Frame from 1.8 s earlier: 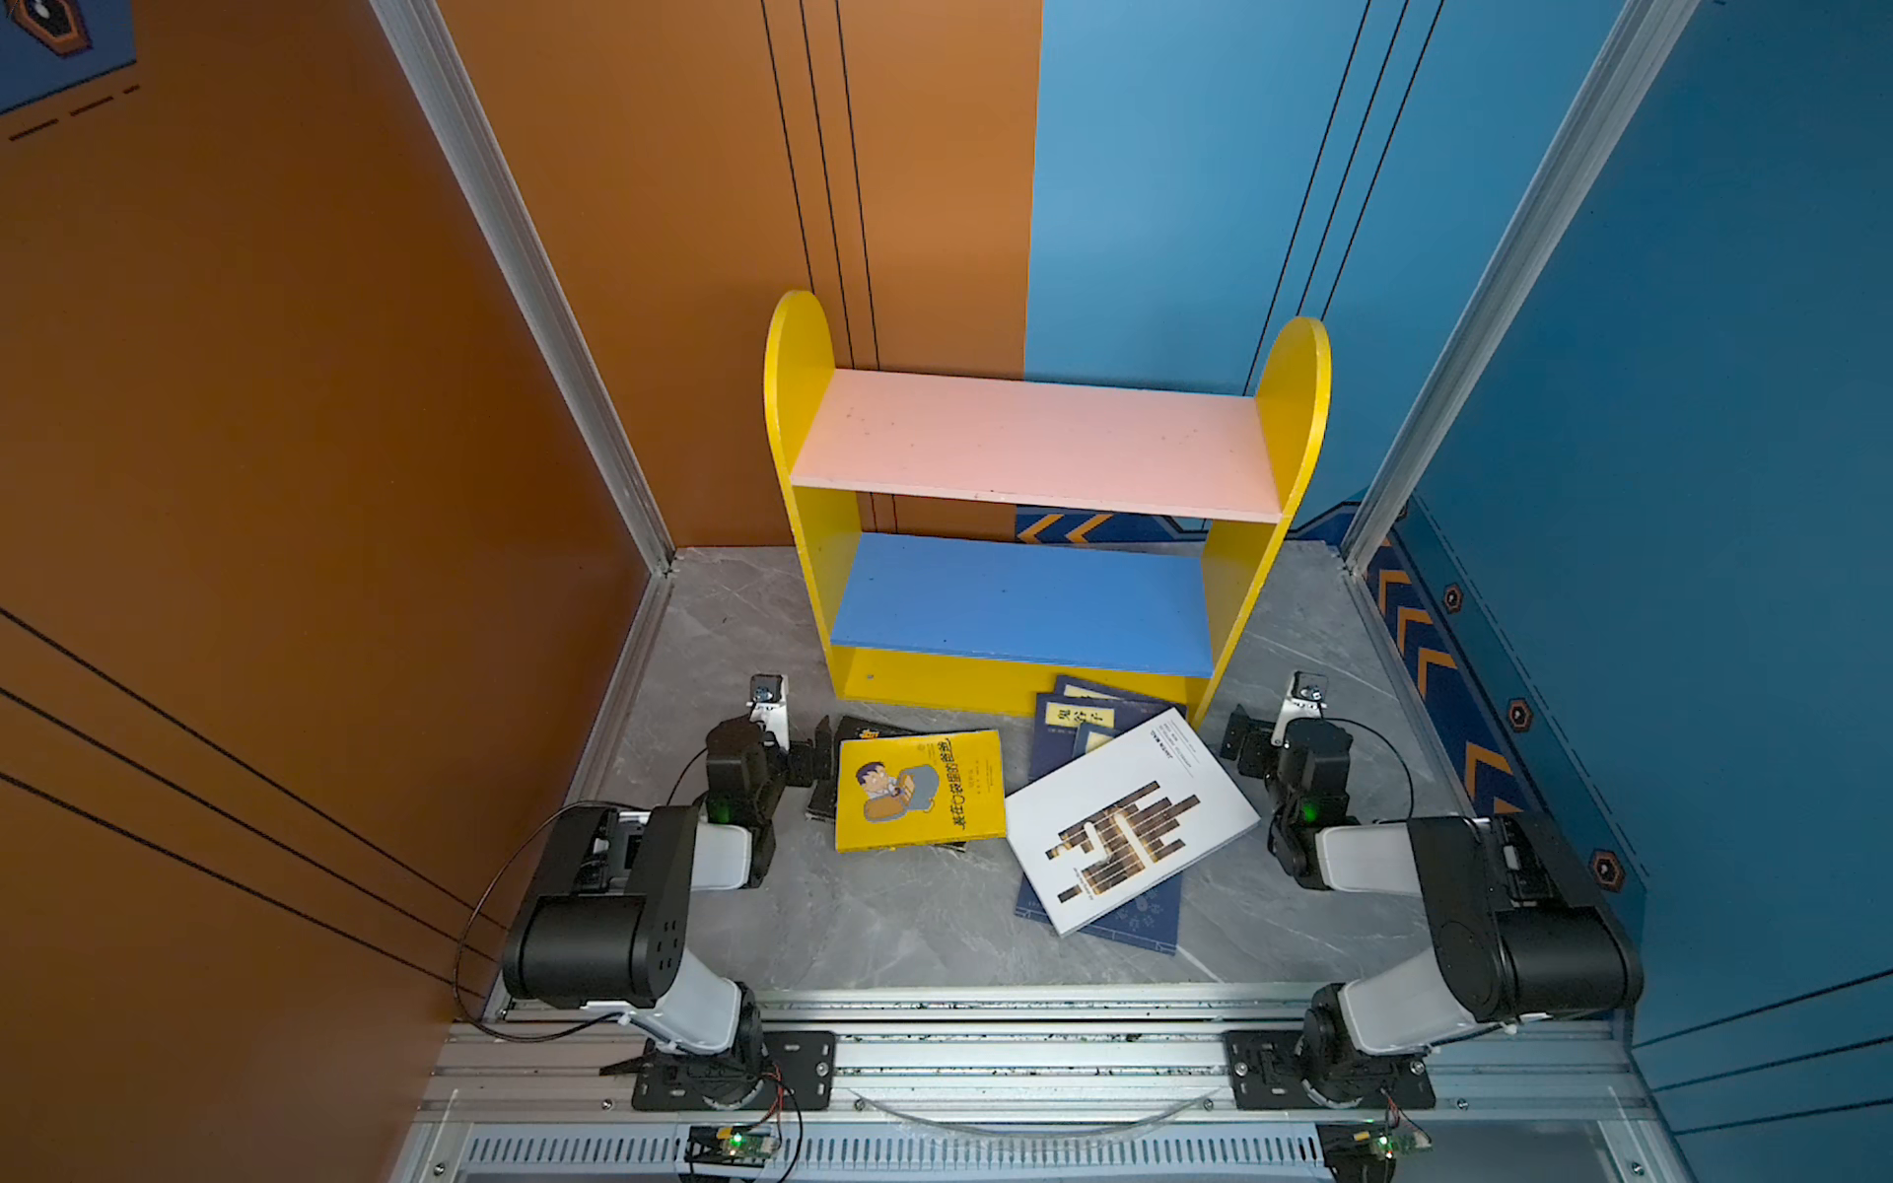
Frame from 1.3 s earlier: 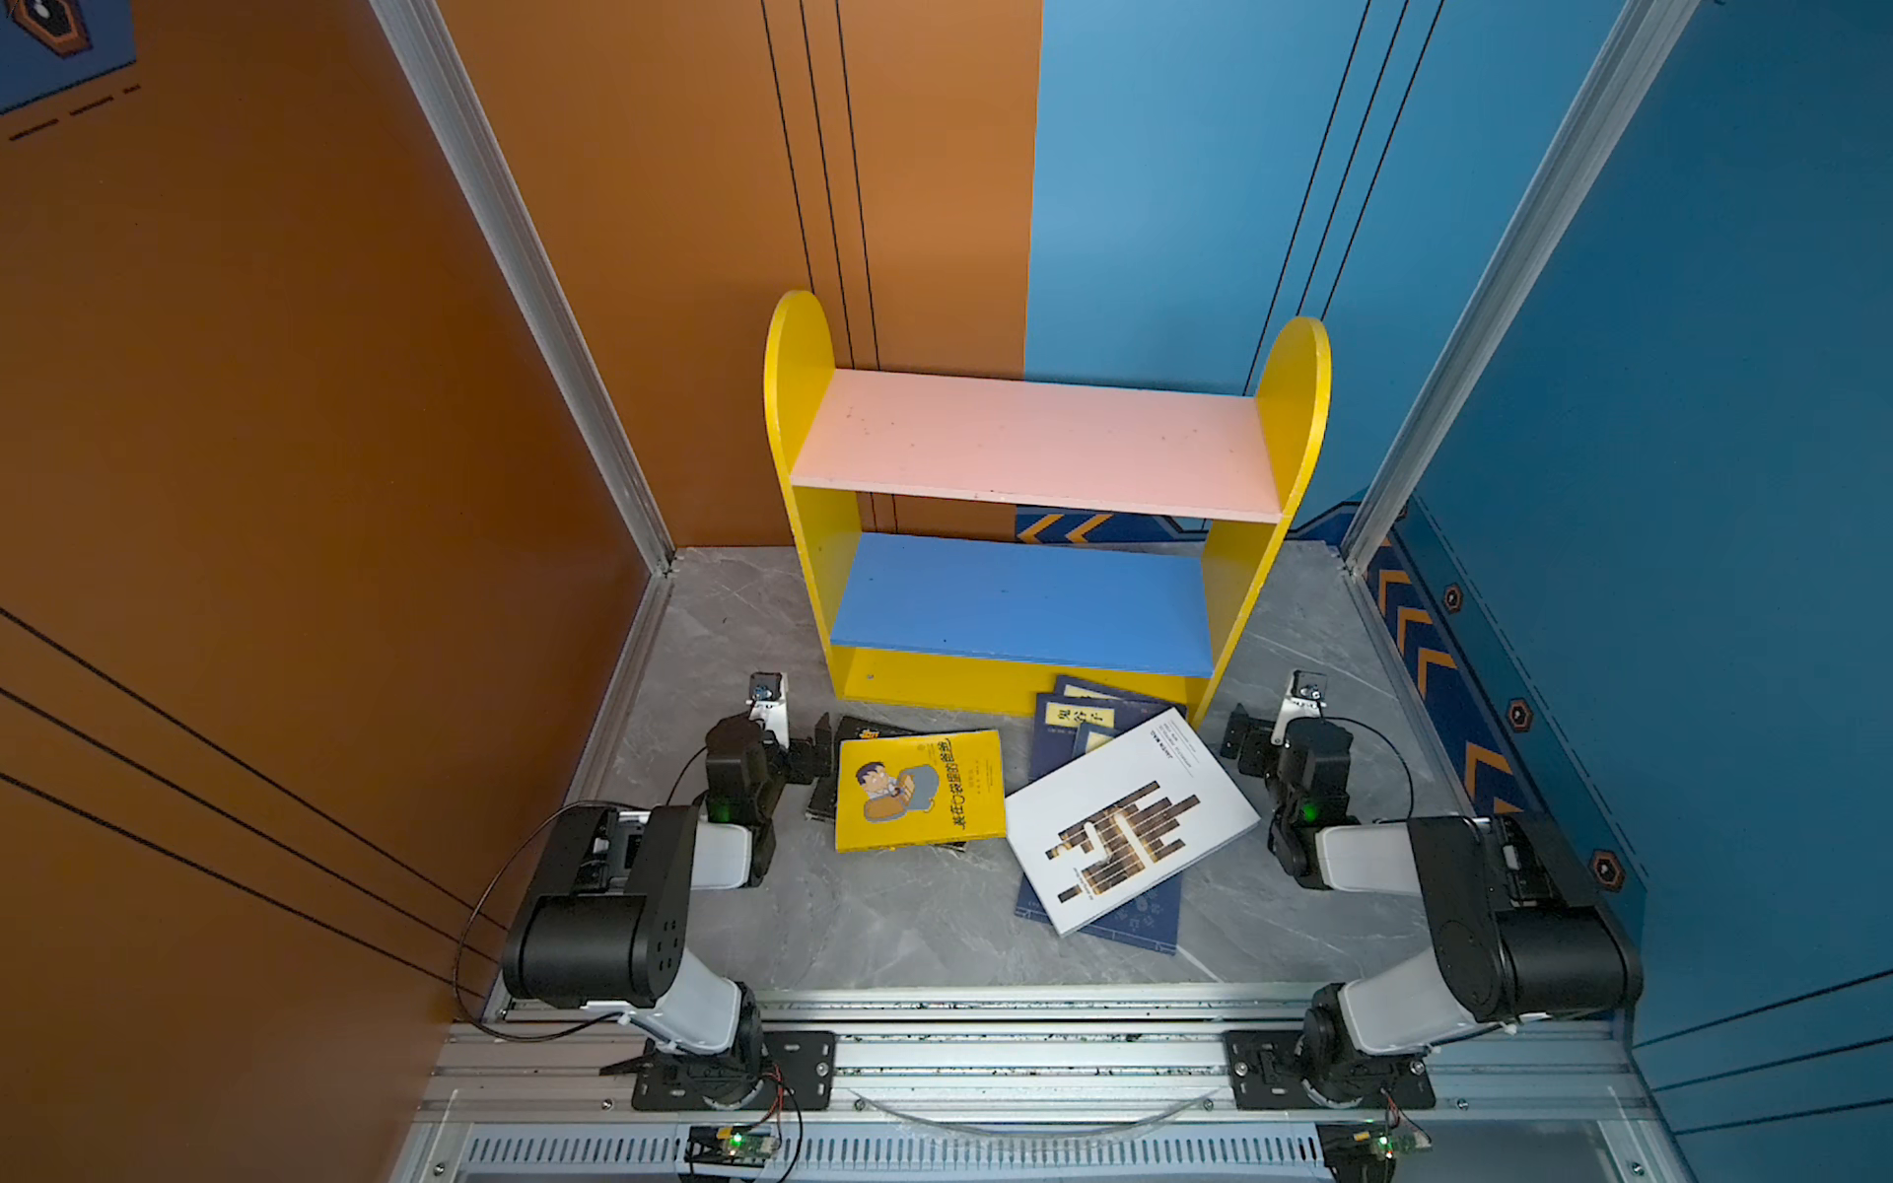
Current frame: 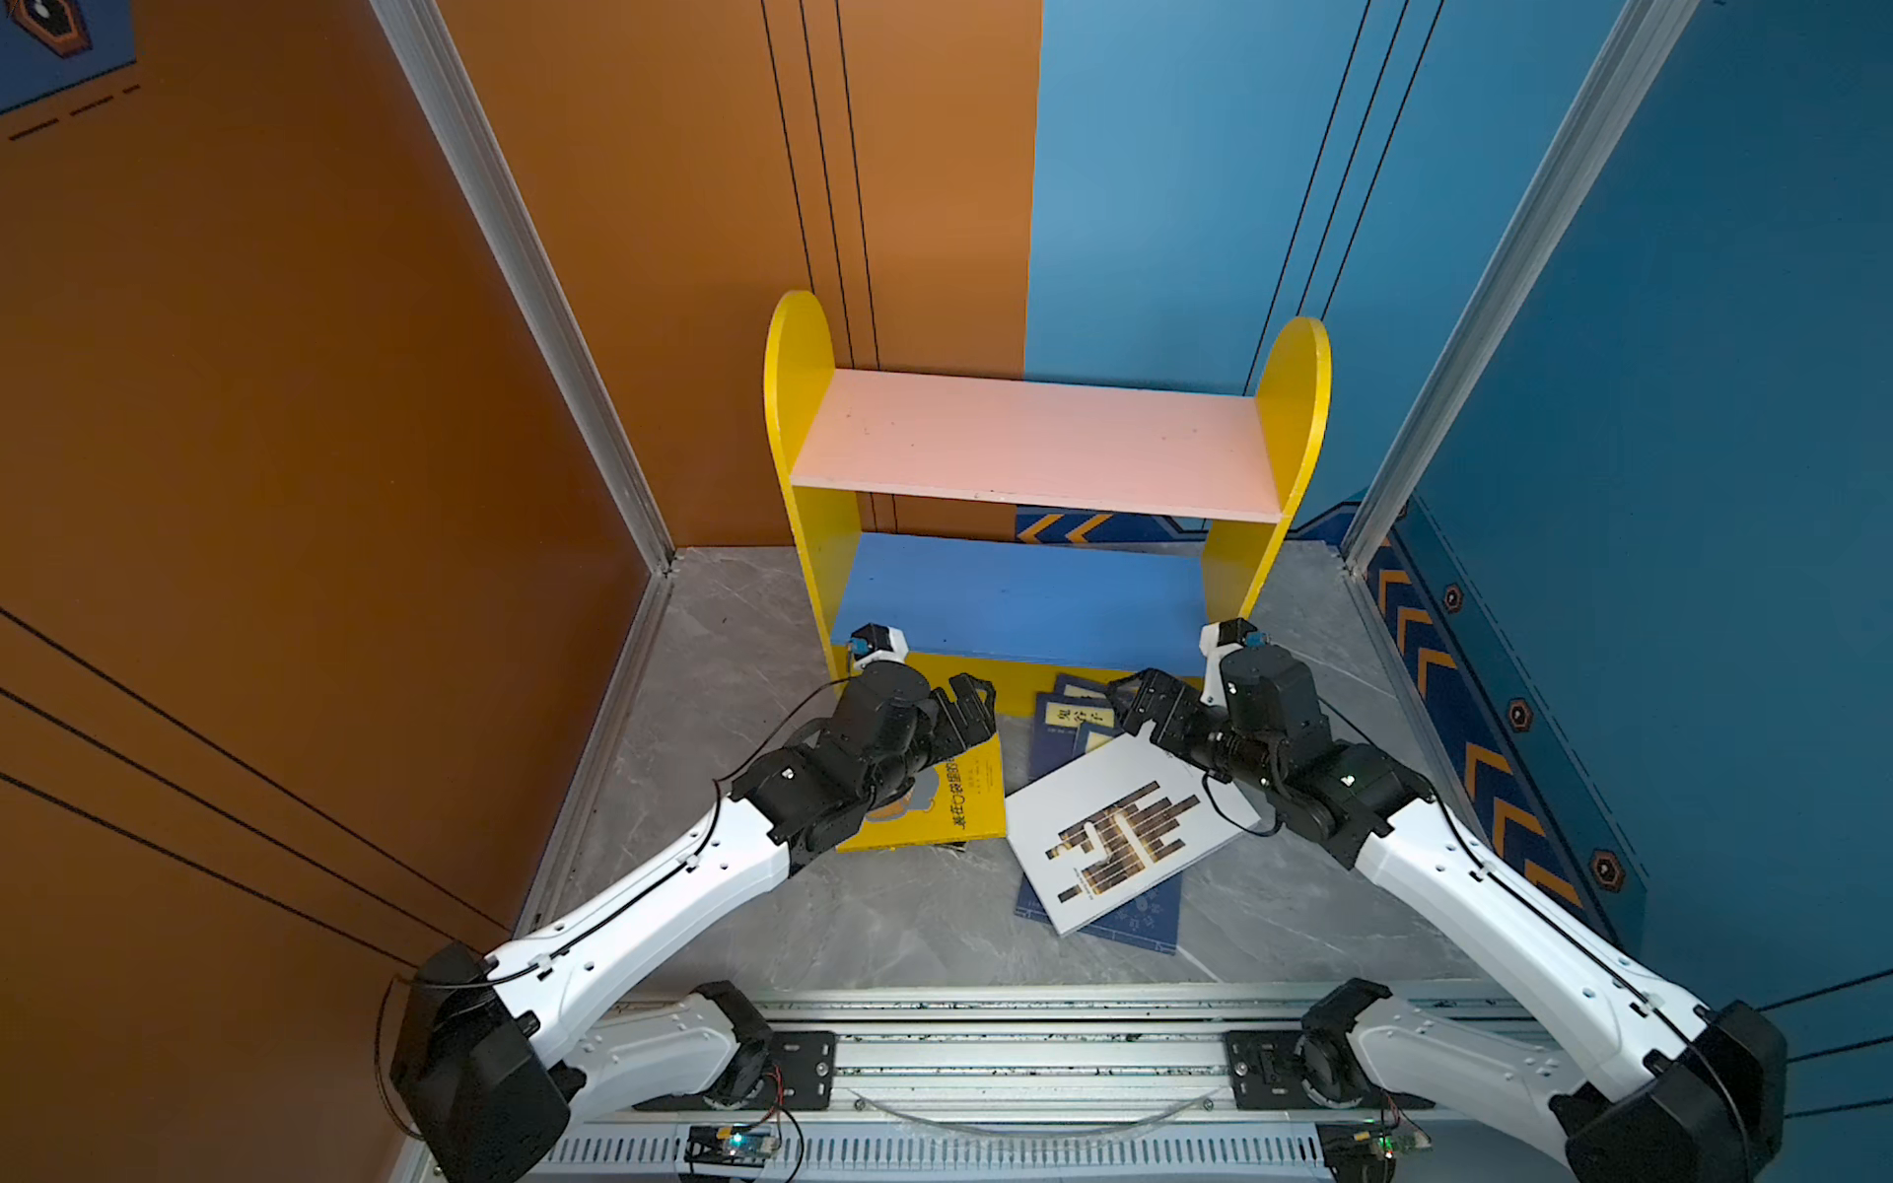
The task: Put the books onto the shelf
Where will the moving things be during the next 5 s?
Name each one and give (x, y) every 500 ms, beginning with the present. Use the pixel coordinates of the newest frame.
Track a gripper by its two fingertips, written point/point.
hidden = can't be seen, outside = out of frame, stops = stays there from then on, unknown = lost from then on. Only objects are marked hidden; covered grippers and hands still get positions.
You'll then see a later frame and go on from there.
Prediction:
white book with striped artwork: (1130, 819) (1130, 819) (1130, 819) (1134, 818) (1137, 817) (1139, 809) (1139, 796) (1125, 732) (1087, 658) (1046, 598) (1059, 611)
robot's left gripper: (926, 716)/(990, 688) (912, 712)/(966, 679) (1011, 775)/(1073, 767) (1044, 791)/(1103, 779) (1057, 784)/(1113, 770) (1031, 733)/(1082, 711) (922, 738)/(966, 703) (885, 773)/(921, 724) (906, 731)/(921, 670) (875, 660)/(882, 599) (839, 624)/(845, 566)
robot's right gripper: (1107, 691)/(1165, 721) (1105, 732)/(1166, 773) (1234, 802)/(1261, 861) (1195, 824)/(1217, 876) (1183, 807)/(1193, 829) (1197, 804)/(1202, 817) (1192, 775)/(1198, 789) (1183, 717)/(1189, 732) (1152, 600)/(1154, 615) (1126, 559)/(1124, 577) (1143, 592)/(1139, 612)

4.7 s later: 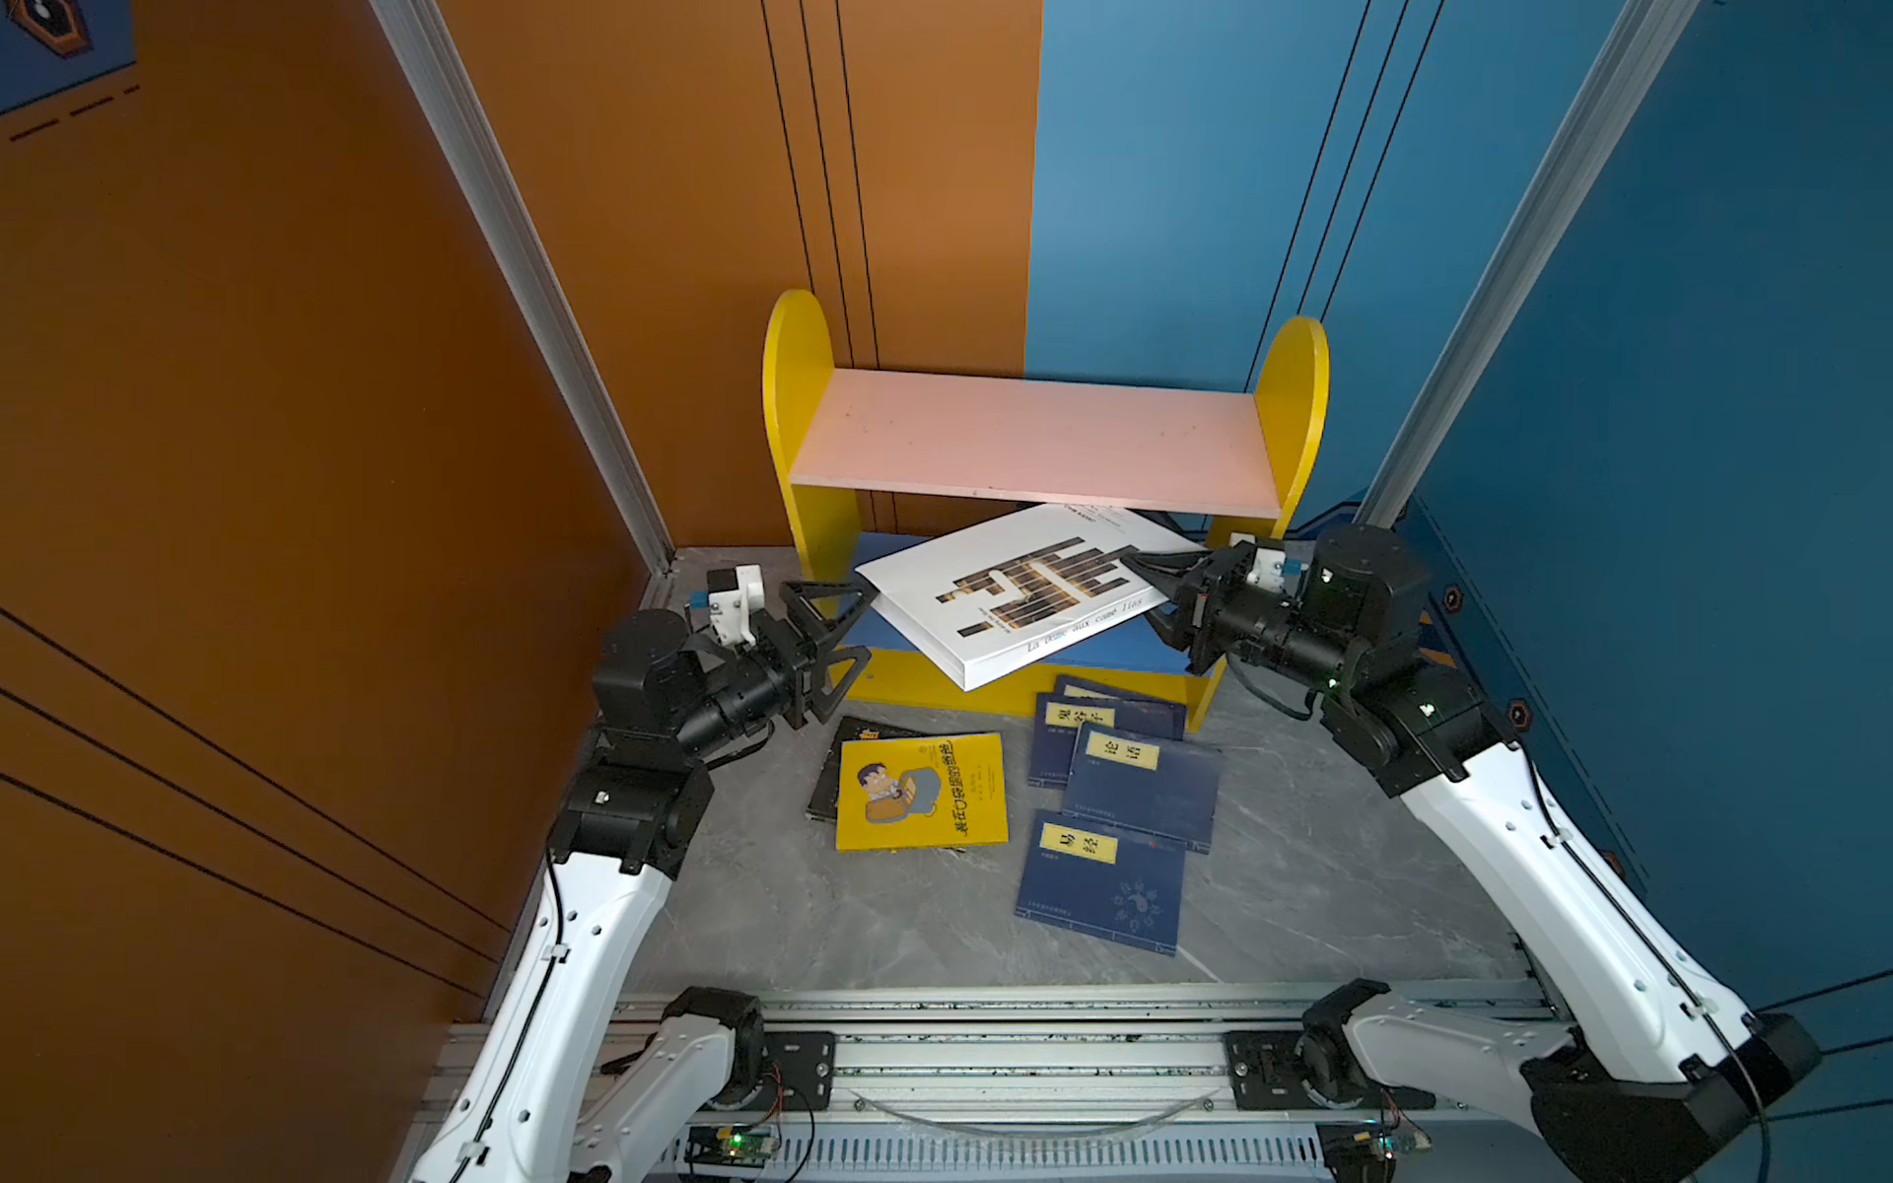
white book with striped artwork: (1038, 589) (1070, 622) (1069, 529) (1095, 462) (1099, 447) (1098, 451) (1115, 453) (1130, 439) stops
robot's left gripper: (866, 647)/(873, 587) (822, 613)/(826, 555) (828, 584)/(830, 524) (940, 576)/(952, 520) (984, 518)/(992, 491) (982, 460)/(988, 441) (1007, 451)/(1013, 430) (1028, 435)/(1034, 418) (1005, 431)/(1009, 414) (1047, 441)/(1052, 424) (1075, 470)/(1088, 437)
robot's right gripper: (1123, 558)/(1120, 577) (1174, 600)/(1167, 619) (1170, 500)/(1163, 517) (1174, 460)/(1172, 475) (1167, 451)/(1165, 466) (1224, 478)/(1235, 543) (1333, 485)/(1359, 552) (1287, 467)/(1329, 527) (1299, 460)/(1341, 519) (1280, 455)/(1325, 510) (1255, 469)/(1303, 510)

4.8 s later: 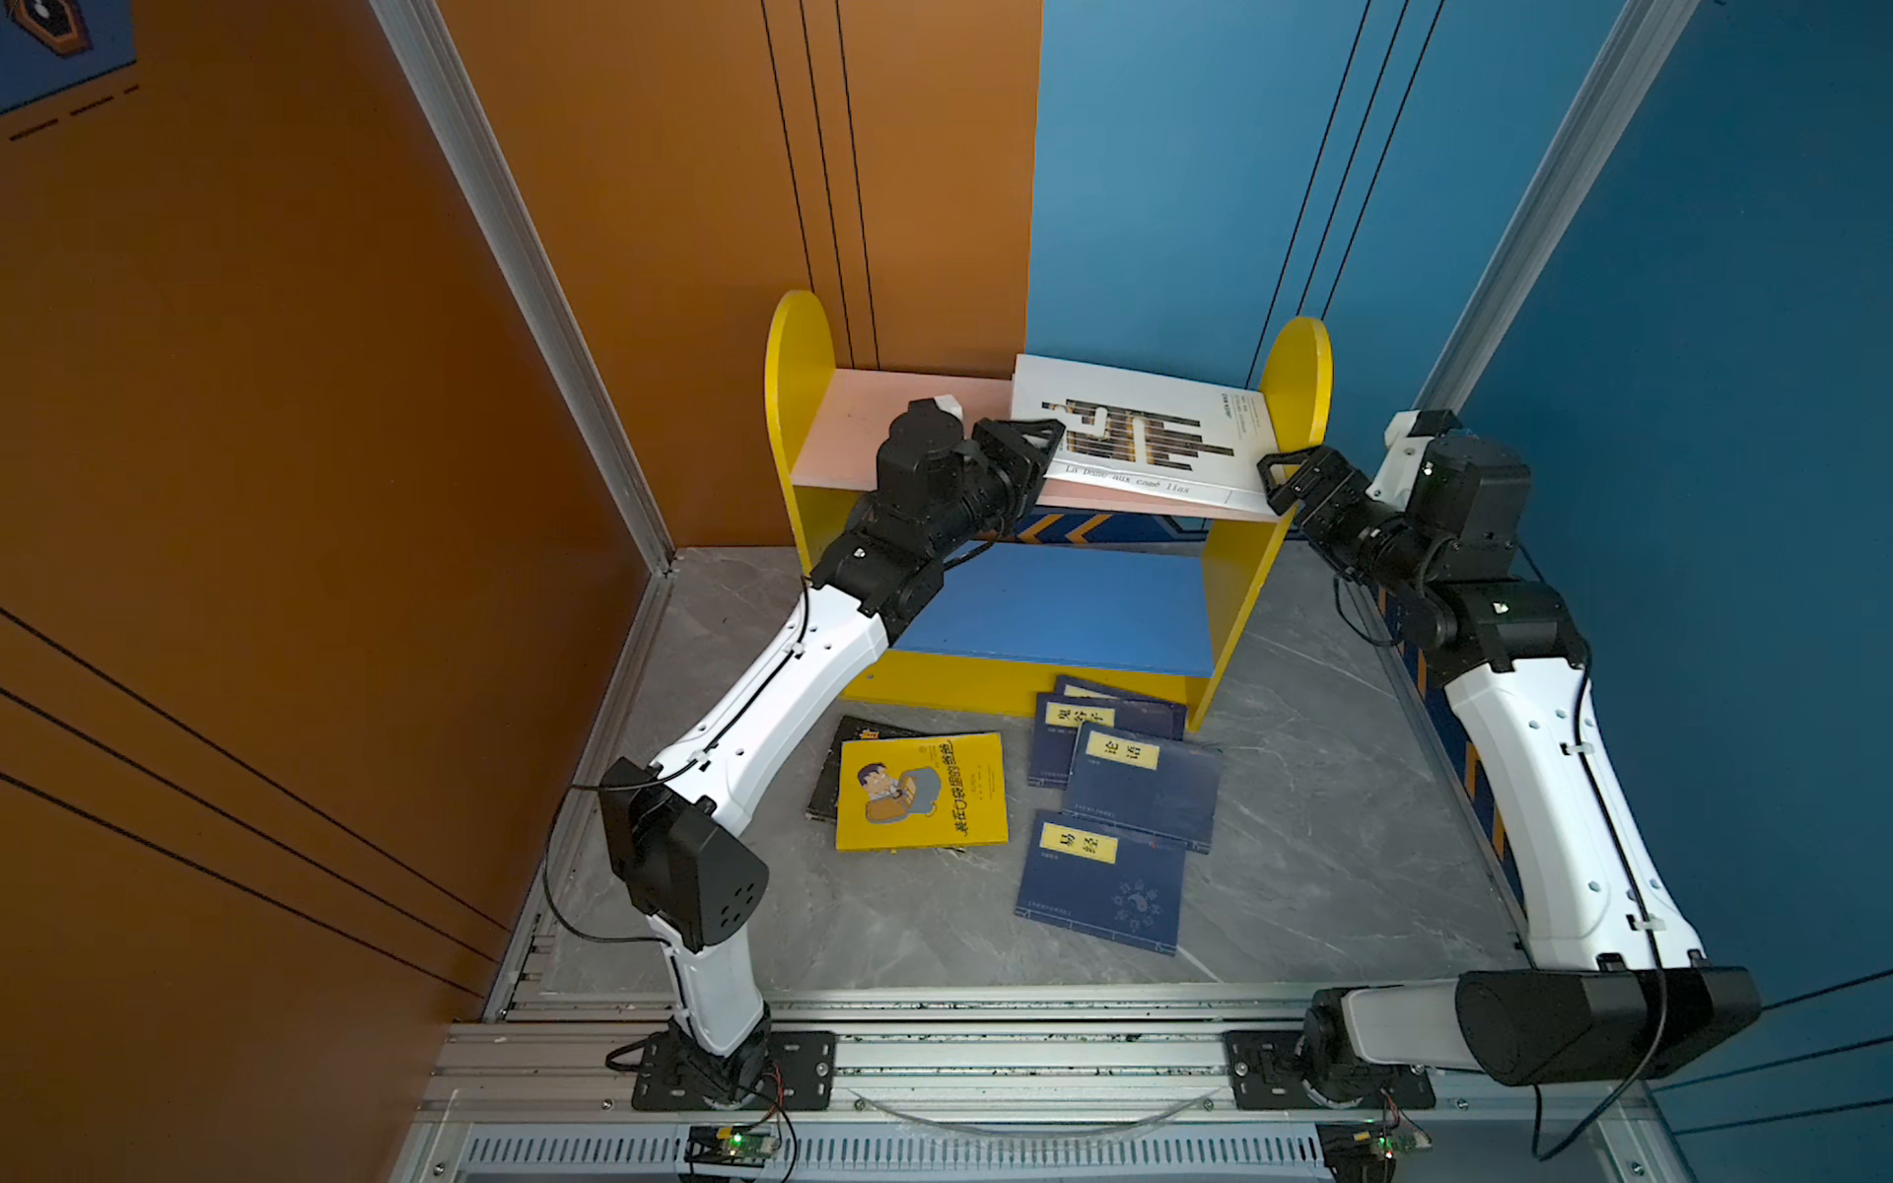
robot's left gripper: (1059, 448)/(1065, 427) (1034, 484)/(1065, 419) (934, 477)/(990, 422) (1004, 462)/(1066, 420) (1018, 447)/(1079, 405) (939, 466)/(1010, 431) (876, 664)/(947, 647) (814, 816)/(878, 776) (822, 854)/(874, 805) (846, 849)/(883, 807) (848, 849)/(884, 808)
robot's right gripper: (1263, 463)/(1309, 509) (1269, 471)/(1320, 506) (1274, 475)/(1331, 511) (1275, 482)/(1334, 516) (1255, 486)/(1311, 517) (1264, 491)/(1328, 525) (1258, 656)/(1314, 695) (1096, 756)/(1156, 790) (983, 771)/(1036, 795) (961, 794)/(1001, 811) (952, 793)/(987, 806)

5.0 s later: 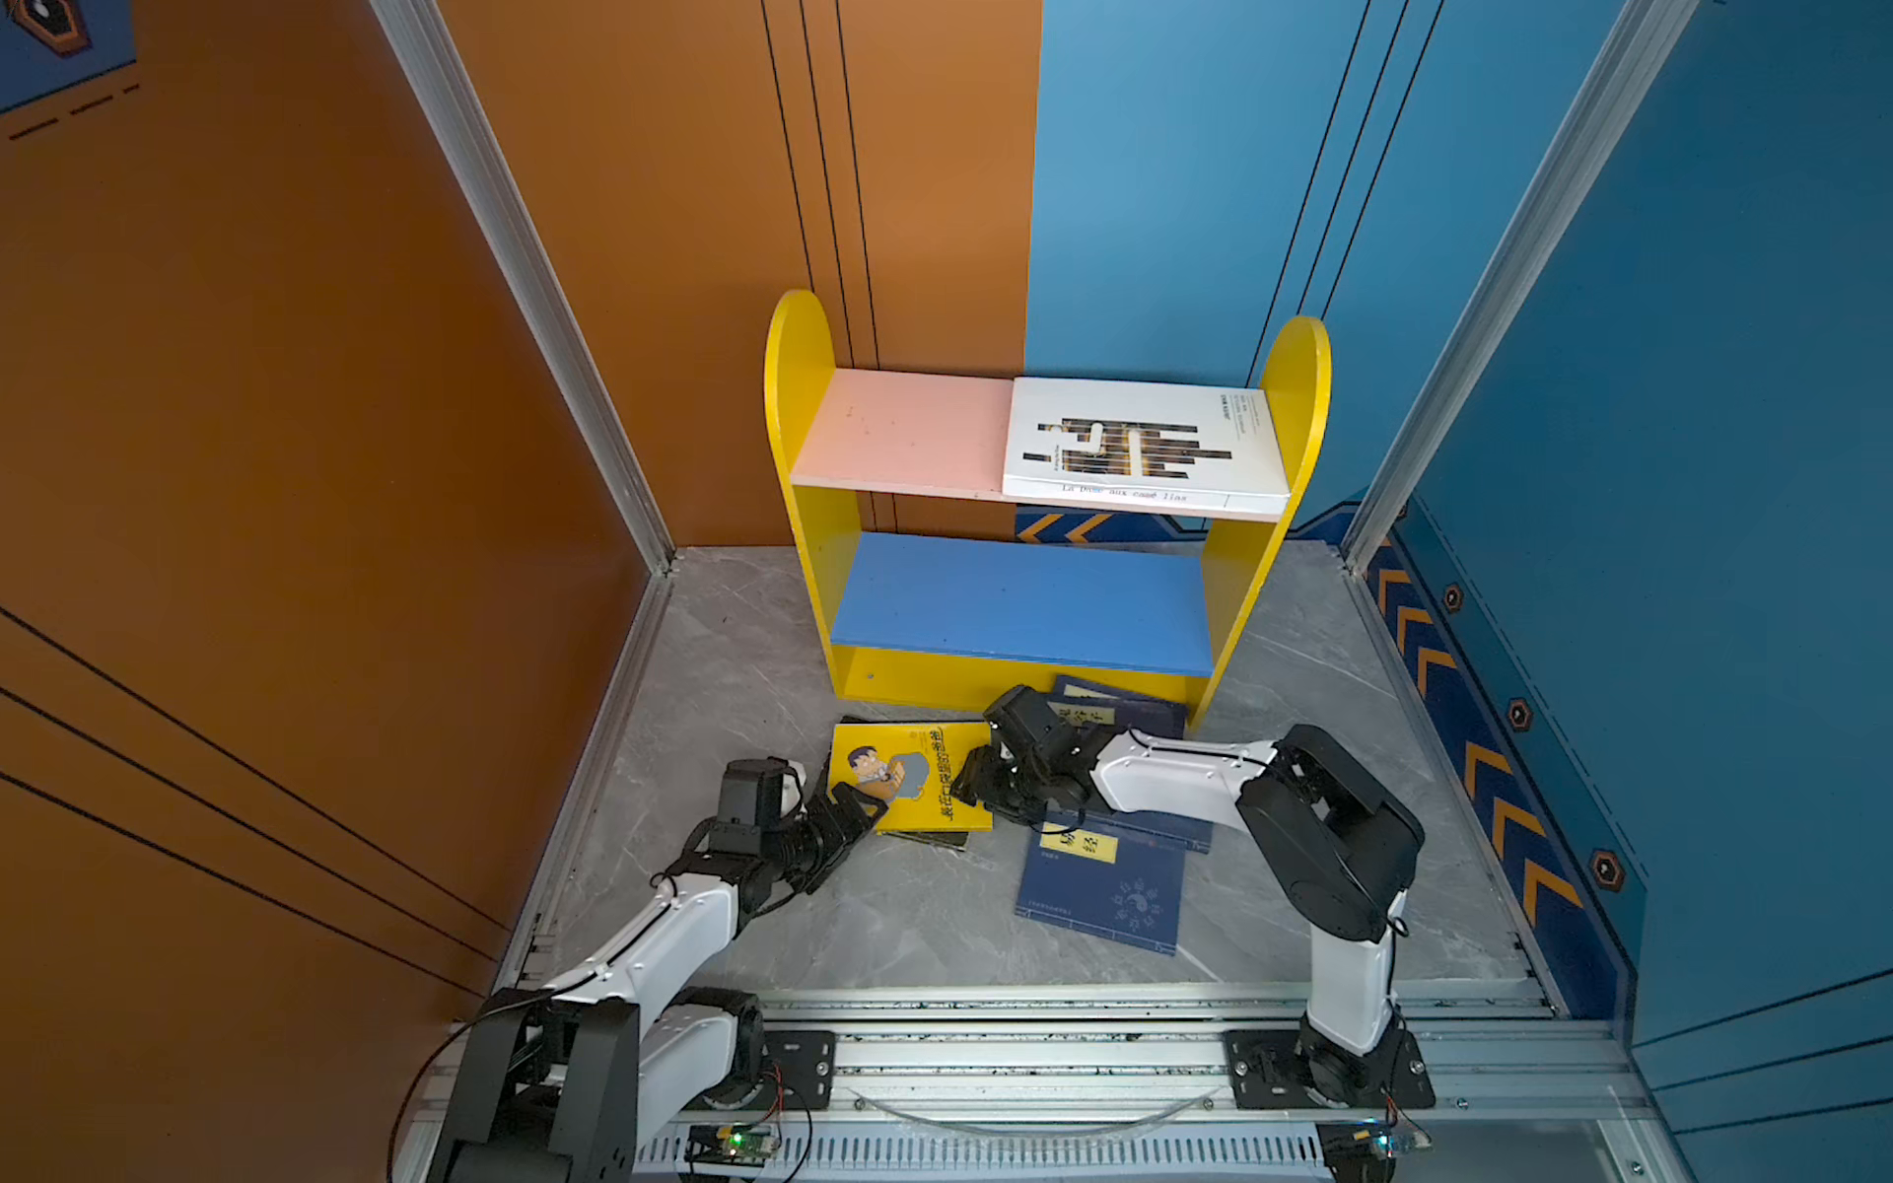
yellow cartoon book: (911, 775) (911, 775) (912, 773) (909, 769) (902, 769) (904, 768) (911, 766) (916, 760) (911, 760) (894, 769) (874, 784)
robot's left gripper: (848, 849)/(884, 808) (830, 833)/(861, 797) (840, 810)/(855, 794) (852, 790)/(859, 779) (857, 793)/(867, 777) (841, 819)/(858, 792) (866, 807)/(884, 771) (871, 808)/(889, 768) (841, 855)/(864, 807) (857, 828)/(880, 782) (859, 828)/(881, 783)
robot's right gripper: (952, 793)/(987, 806) (954, 796)/(987, 805) (958, 796)/(989, 802) (953, 804)/(980, 810) (946, 815)/(976, 820) (928, 725)/(976, 725) (894, 717)/(936, 713) (894, 744)/(943, 736) (930, 730)/(996, 723) (910, 751)/(969, 738) (887, 795)/(944, 777)

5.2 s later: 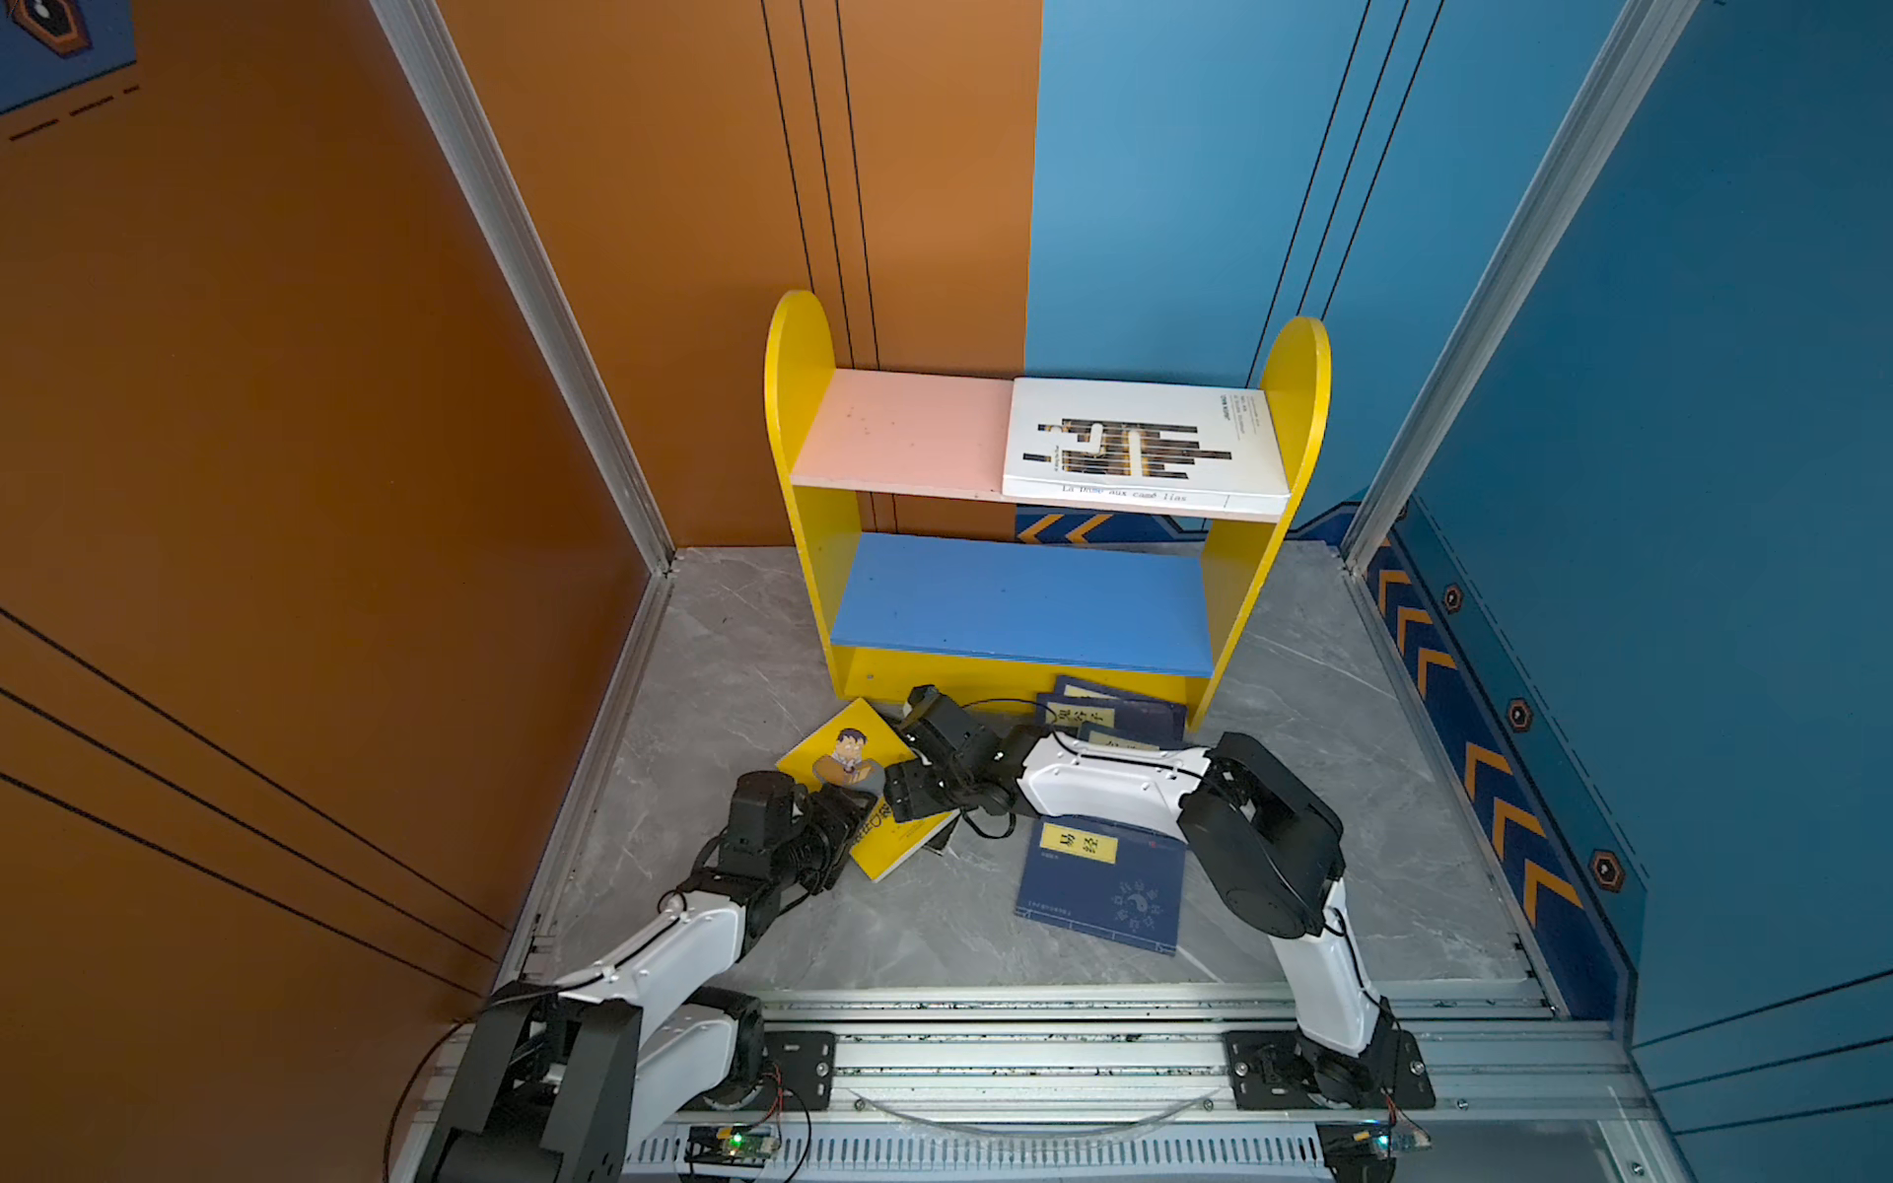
yellow cartoon book: (867, 790) (858, 795) (849, 784) (834, 728) (896, 656) (955, 606) (970, 597) (980, 600) (991, 603) (1002, 614) (1057, 621)
robot's left gripper: (855, 840)/(875, 800) (849, 852)/(858, 829) (848, 822)/(850, 814) (829, 761)/(834, 753) (869, 702)/(874, 695) (973, 644)/(978, 638) (983, 633)/(988, 626) (998, 636)/(1002, 629) (1010, 638)/(1013, 630) (1000, 658)/(1008, 631) (865, 625)/(884, 578)
robot's right gripper: (886, 796)/(938, 782) (876, 801)/(924, 791) (868, 796)/(913, 790) (887, 718)/(935, 721) (994, 674)/(1031, 698) (1072, 629)/(1078, 668) (1123, 627)/(1121, 670) (1081, 640)/(1084, 684) (1026, 636)/(1028, 669) (1034, 635)/(1035, 643) (1095, 642)/(1100, 650)

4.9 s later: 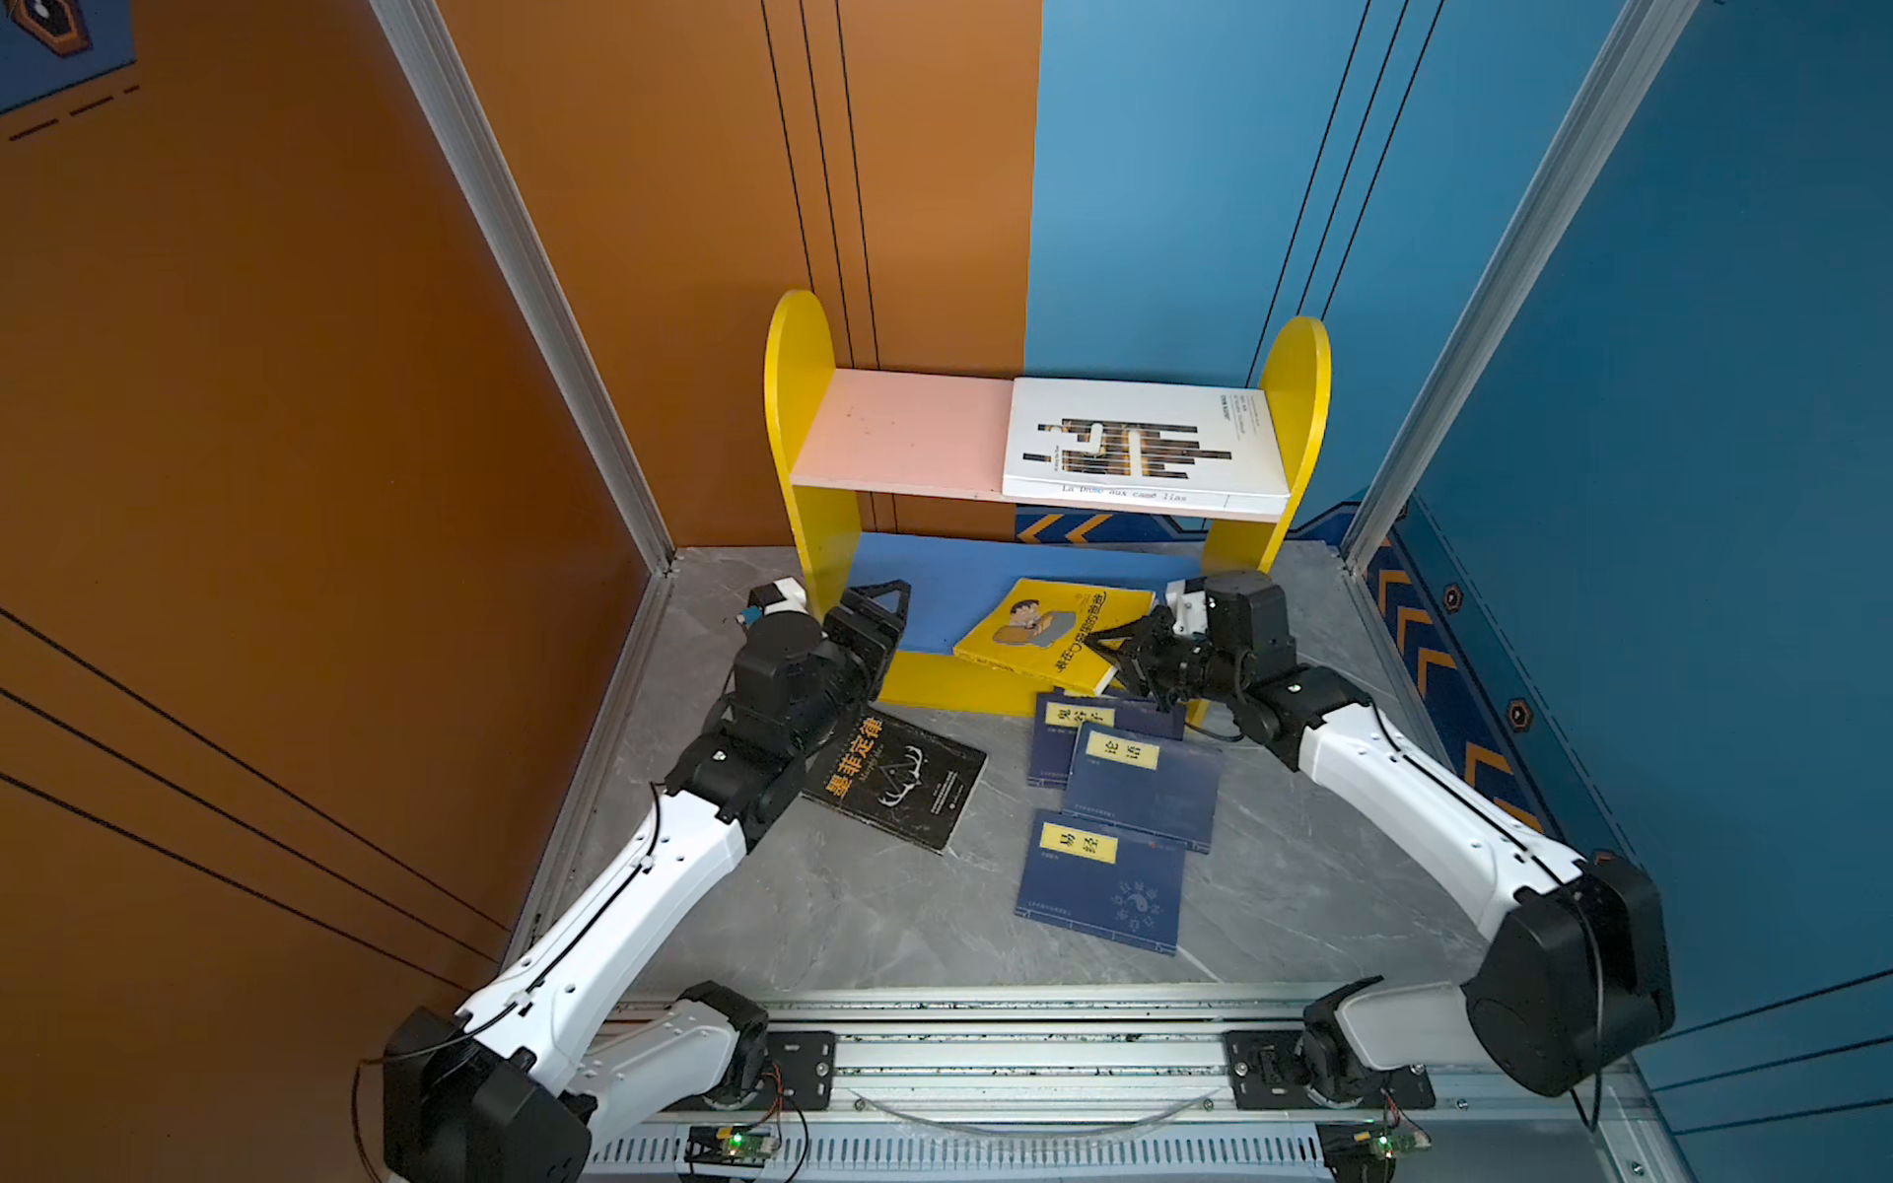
yellow cartoon book: (1056, 633) (1062, 575) (1068, 518) (1086, 474) (1089, 458) (1084, 458) (1083, 445) (1091, 426) (1136, 395) (1174, 377) (1178, 401)
robot's left gripper: (888, 632)/(905, 586) (838, 581)/(860, 539) (885, 502)/(885, 468) (942, 501)/(944, 472) (964, 494)/(971, 467) (958, 514)/(973, 490) (950, 530)/(969, 506) (982, 472)/(984, 467) (1072, 425)/(1076, 420) (1092, 413)/(1098, 406) (1105, 438)/(1112, 430)
robot's right gripper: (1087, 641)/(1091, 649) (1136, 652)/(1139, 659) (1155, 540)/(1155, 547) (1151, 489)/(1150, 497) (1152, 466)/(1150, 473) (1146, 468)/(1144, 476) (1149, 459)/(1146, 466) (1152, 438)/(1150, 445) (1255, 358)/(1266, 401) (1381, 411)/(1439, 465) (1275, 428)/(1344, 465)

